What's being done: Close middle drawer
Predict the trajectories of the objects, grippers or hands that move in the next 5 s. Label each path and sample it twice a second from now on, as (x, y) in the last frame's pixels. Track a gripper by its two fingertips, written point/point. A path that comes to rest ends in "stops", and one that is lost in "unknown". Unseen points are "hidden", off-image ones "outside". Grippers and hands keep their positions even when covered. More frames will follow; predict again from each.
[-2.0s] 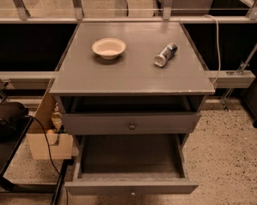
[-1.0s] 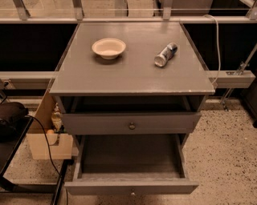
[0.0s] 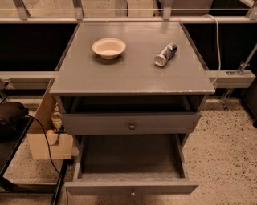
robot gripper: outside outside outside outside (250, 163)/(249, 166) (240, 180)/(238, 184) (230, 187)/(228, 190) (221, 189)/(219, 192) (216, 192)/(214, 194) (211, 195)/(207, 197) (203, 198)/(199, 200)

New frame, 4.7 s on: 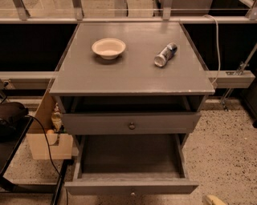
robot gripper: (208, 196)/(204, 198) (200, 199)/(196, 201) (196, 200)/(193, 202) (196, 201)/(192, 202) (196, 201)/(192, 202) (195, 202)/(191, 203) (192, 203)/(188, 203) (187, 200)/(185, 202) (182, 195)/(180, 197) (180, 191)/(178, 193) (178, 188)/(176, 190)

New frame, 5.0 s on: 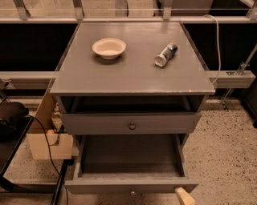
gray wooden drawer with knob: (131, 163) (131, 161) (131, 159) (131, 156) (131, 152) (131, 152) (131, 151) (131, 149) (131, 147) (131, 144) (131, 140)
robot gripper: (178, 188)/(176, 190) (177, 186)/(175, 188) (176, 184)/(174, 186) (174, 180)/(172, 183) (170, 175)/(168, 178) (170, 174)/(168, 177) (170, 172)/(168, 174) (169, 169)/(167, 171) (168, 166)/(166, 168) (166, 163)/(164, 165) (163, 157)/(161, 159)

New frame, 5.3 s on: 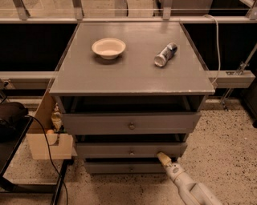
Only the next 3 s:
robot gripper: (160, 153)/(158, 155) (159, 152)/(157, 154) (158, 152)/(156, 154) (160, 156)/(158, 158) (163, 161)/(161, 163) (162, 160)/(160, 163) (160, 158)/(161, 166)

